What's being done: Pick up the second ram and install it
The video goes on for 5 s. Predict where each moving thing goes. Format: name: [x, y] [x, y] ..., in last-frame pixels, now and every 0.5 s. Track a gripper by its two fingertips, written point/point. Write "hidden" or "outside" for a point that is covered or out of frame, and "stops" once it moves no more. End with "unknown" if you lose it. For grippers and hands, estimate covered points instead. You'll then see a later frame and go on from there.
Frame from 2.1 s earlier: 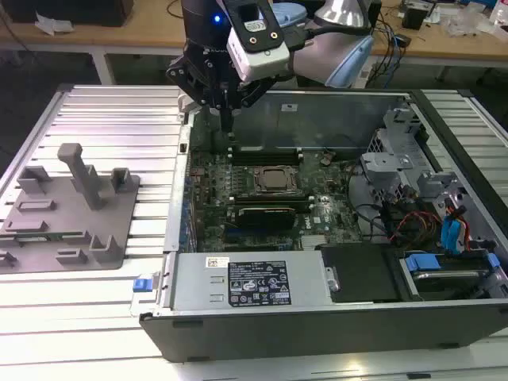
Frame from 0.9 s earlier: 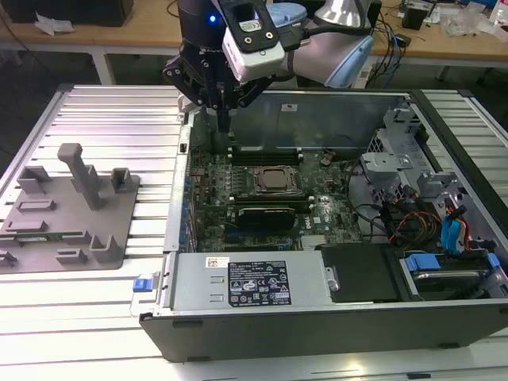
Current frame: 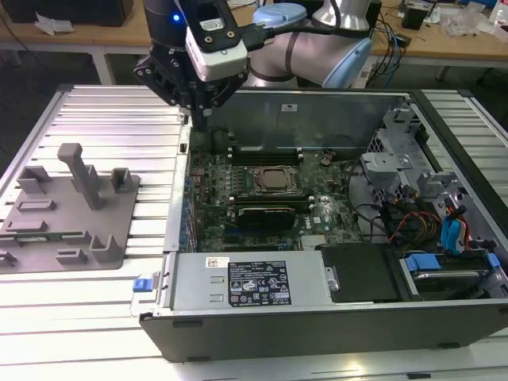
gripper: [204, 143]/[204, 143] [190, 143]/[190, 143] [185, 143]/[185, 143] [179, 143]/[179, 143] [168, 143]/[168, 143] [160, 144]/[160, 144] [155, 144]/[155, 144] [147, 144]/[147, 144] [135, 144]/[135, 144] [120, 144]/[120, 144] [102, 145]/[102, 145]

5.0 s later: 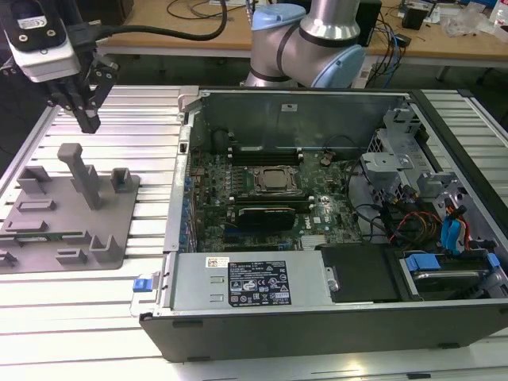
gripper: [102, 145]/[102, 145] [79, 146]/[79, 146] [60, 146]/[60, 146] [52, 147]/[52, 147] [34, 149]/[34, 149] [27, 156]/[27, 156] [26, 164]/[26, 164] [23, 175]/[23, 175] [22, 181]/[22, 181] [23, 184]/[23, 184] [23, 188]/[23, 188]

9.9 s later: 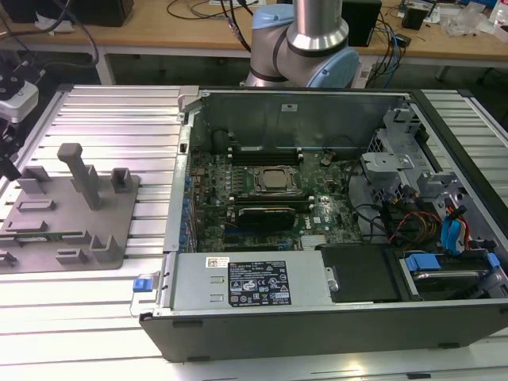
gripper: [18, 190]/[18, 190] [17, 191]/[17, 191] [17, 192]/[17, 192] [17, 193]/[17, 193] [18, 196]/[18, 196] [18, 198]/[18, 198] [18, 199]/[18, 199] [20, 202]/[20, 202] stops

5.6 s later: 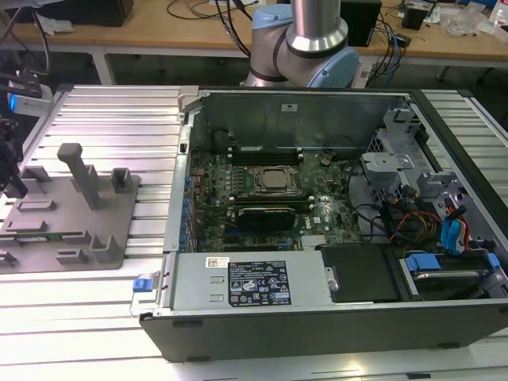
gripper: [22, 206]/[22, 206] [23, 211]/[23, 211] [24, 214]/[24, 214] [25, 220]/[25, 220] [26, 224]/[26, 224] [28, 227]/[28, 227] [28, 229]/[28, 229] [28, 231]/[28, 231] [28, 234]/[28, 234] [30, 236]/[30, 236] [31, 238]/[31, 238]

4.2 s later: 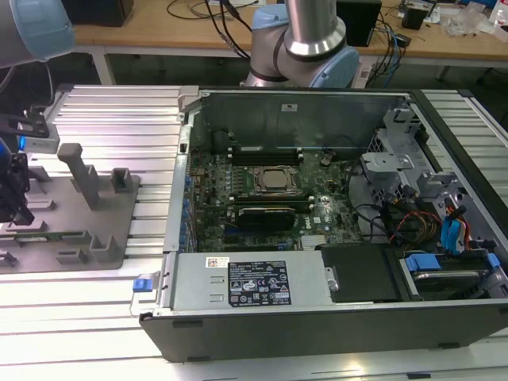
gripper: [28, 234]/[28, 234] [30, 237]/[30, 237] [31, 238]/[31, 238] [33, 234]/[29, 243] [35, 236]/[30, 249] [35, 238]/[30, 251] [35, 239]/[31, 252] [35, 242]/[33, 250] stops

